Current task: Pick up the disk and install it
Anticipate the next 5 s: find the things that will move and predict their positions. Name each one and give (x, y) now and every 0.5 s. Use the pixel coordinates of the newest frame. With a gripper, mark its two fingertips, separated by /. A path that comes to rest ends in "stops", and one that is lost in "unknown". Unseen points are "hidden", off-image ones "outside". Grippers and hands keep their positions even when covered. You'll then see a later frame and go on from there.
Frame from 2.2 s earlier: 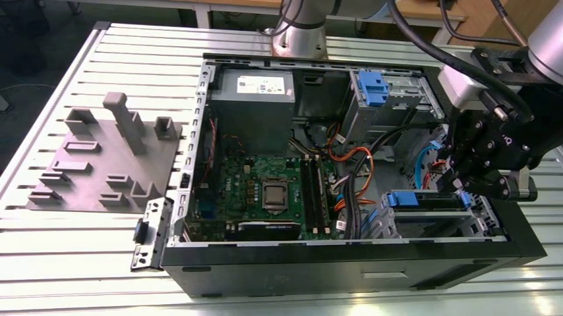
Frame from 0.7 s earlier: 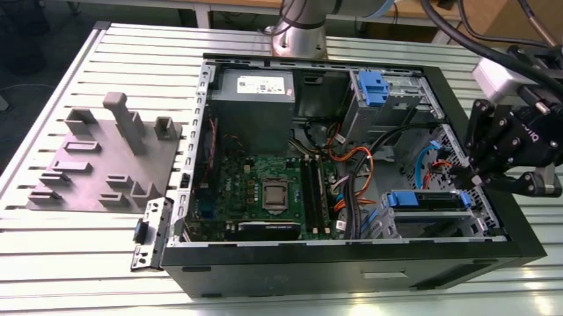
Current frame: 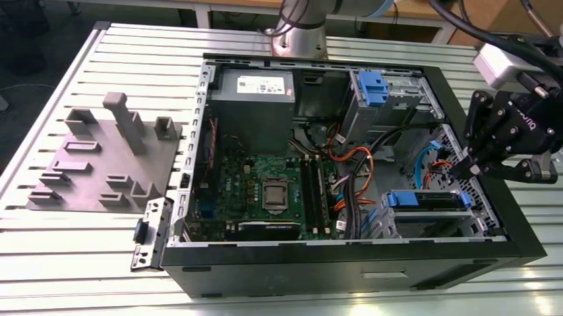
gripper: (463, 174)/(463, 175) (463, 170)/(463, 171) (464, 168)/(464, 168) (462, 167)/(462, 167) (461, 166)/(461, 166) (460, 164)/(462, 168) (458, 162)/(462, 171) (456, 161)/(463, 174) (457, 162)/(463, 175) (456, 163)/(462, 176) (458, 167)/(460, 171)

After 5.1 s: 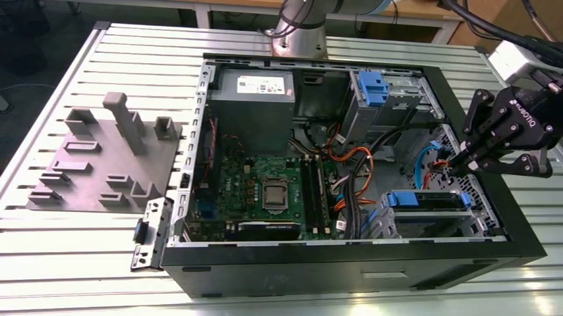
gripper: (458, 167)/(460, 171) (458, 167)/(460, 171) (458, 167)/(460, 171) (456, 166)/(458, 170) (455, 168)/(457, 171) (455, 169)/(457, 173) (455, 172)/(457, 176) (454, 174)/(456, 178) (453, 176)/(454, 180) stops

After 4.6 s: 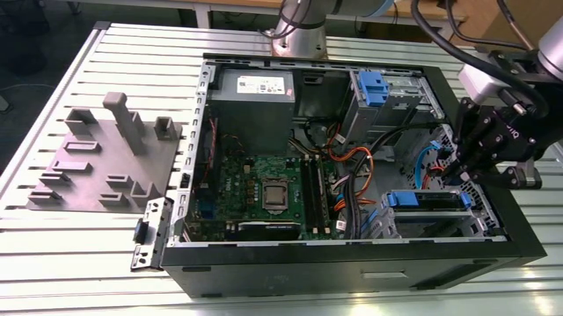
gripper: (452, 177)/(454, 181) (449, 178)/(450, 182) (449, 182)/(451, 186) (447, 184)/(449, 188) (447, 185)/(449, 189) (446, 186)/(448, 190) (446, 187)/(448, 191) (446, 188)/(447, 192) stops

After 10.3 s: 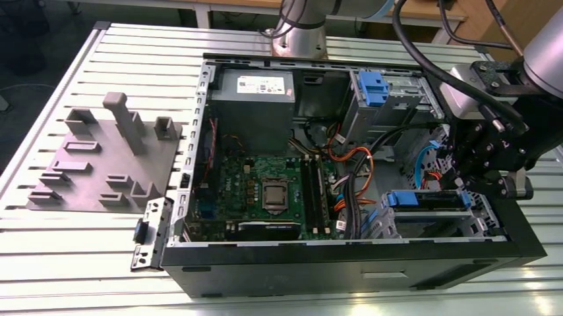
gripper: (448, 185)/(448, 185) (446, 181)/(446, 182) (447, 177)/(447, 177) (447, 174)/(447, 174) (446, 170)/(447, 170) (439, 165)/(439, 165) (437, 163)/(437, 164) (436, 162)/(436, 163) (434, 161)/(434, 162) stops

